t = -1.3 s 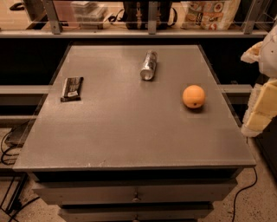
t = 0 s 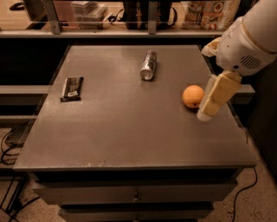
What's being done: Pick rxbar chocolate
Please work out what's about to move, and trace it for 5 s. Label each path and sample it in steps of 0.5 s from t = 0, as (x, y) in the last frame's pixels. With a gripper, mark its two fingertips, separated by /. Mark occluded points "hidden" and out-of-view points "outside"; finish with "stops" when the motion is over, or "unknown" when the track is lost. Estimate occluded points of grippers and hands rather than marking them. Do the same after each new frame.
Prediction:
robot gripper: (203, 118)/(203, 52) (175, 110)/(179, 51) (161, 108)/(164, 52) (140, 103)/(142, 53) (120, 99)/(120, 53) (104, 96)/(102, 54) (96, 96)/(93, 56) (86, 97)/(87, 58) (78, 98)/(80, 61) (72, 100)/(74, 65) (67, 102)/(70, 68)

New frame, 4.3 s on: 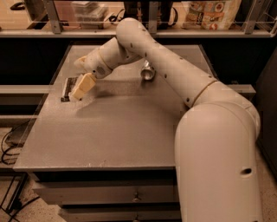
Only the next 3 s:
black rxbar chocolate bar: (72, 89) (71, 89) (71, 88) (70, 87) (70, 87) (71, 83) (75, 72)
robot gripper: (73, 100)/(75, 64) (69, 101)/(71, 67) (64, 103)/(68, 71) (62, 98)/(64, 74) (61, 95)/(62, 76) (63, 91)/(63, 73) (67, 80)/(68, 62)

